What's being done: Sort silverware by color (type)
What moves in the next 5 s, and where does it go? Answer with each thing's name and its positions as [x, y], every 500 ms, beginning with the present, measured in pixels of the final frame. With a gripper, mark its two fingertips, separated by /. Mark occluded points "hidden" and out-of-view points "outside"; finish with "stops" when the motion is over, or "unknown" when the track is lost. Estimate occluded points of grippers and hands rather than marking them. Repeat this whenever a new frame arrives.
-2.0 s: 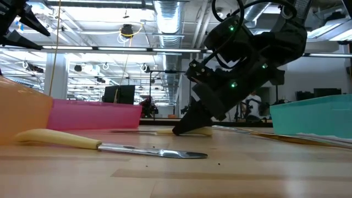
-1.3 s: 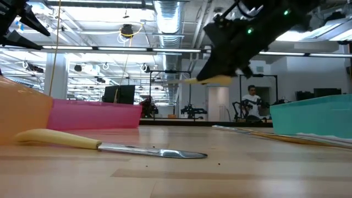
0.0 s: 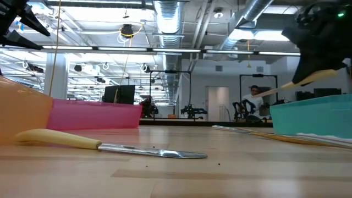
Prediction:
knife with cream handle: [300, 83] [318, 88] hidden hidden hidden hidden hidden hidden hidden hidden hidden
robot's right gripper: [292, 81]/[298, 82] [327, 81]/[333, 82] outside outside outside [333, 88]/[345, 89] [282, 66]/[291, 72] [235, 45]/[242, 53] [217, 15]/[222, 26] stops

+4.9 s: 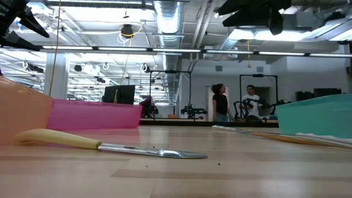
robot's right gripper: [216, 15]/[222, 26] [216, 15]/[222, 26] [216, 15]/[222, 26] [216, 15]/[222, 26] [215, 16]/[221, 27] [215, 17]/[220, 28] [215, 17]/[220, 28] [214, 19]/[220, 29] [214, 19]/[220, 29] [214, 19]/[219, 29] [210, 8]/[215, 18]

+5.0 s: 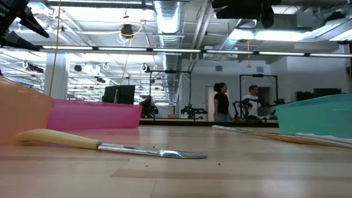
robot's right gripper: [210, 8]/[215, 18] [205, 3]/[210, 14] [178, 9]/[183, 21] [168, 17]/[172, 29] [168, 16]/[172, 28] [168, 16]/[172, 28] [168, 16]/[172, 29] [168, 15]/[172, 28] [168, 17]/[172, 30] [169, 20]/[173, 32] [170, 31]/[175, 42]

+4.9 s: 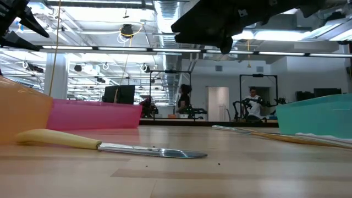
robot's right gripper: [171, 31]/[175, 41] [155, 0]/[160, 12] outside outside outside [195, 35]/[205, 47] [215, 89]/[225, 89] [225, 108]/[234, 108] [218, 110]/[227, 110] [216, 109]/[225, 109] [212, 108]/[222, 109]

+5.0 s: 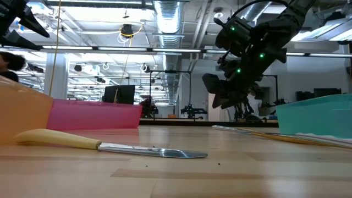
robot's right gripper: [212, 108]/[222, 109] [211, 108]/[220, 109] [203, 101]/[211, 101] [189, 114]/[197, 114] [160, 91]/[167, 93] [191, 118]/[200, 117] [206, 133]/[215, 132] [217, 138]/[218, 138] [186, 117]/[187, 117] [185, 113]/[187, 114] [201, 100]/[209, 99]

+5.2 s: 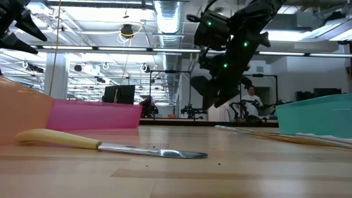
silver metal utensil: [232, 129] [232, 129] [232, 129] [234, 129] [227, 129] [221, 130] [215, 130] [214, 130] [207, 124] [178, 94] [148, 64]
robot's right gripper: [203, 111]/[215, 108] [205, 133]/[219, 128] [194, 127]/[208, 125] [216, 131]/[230, 127] [212, 133]/[227, 133] [206, 125]/[219, 124] [192, 117]/[201, 116] [190, 135]/[200, 134] [196, 142]/[199, 142] [180, 131]/[182, 131] [143, 94]/[145, 95]

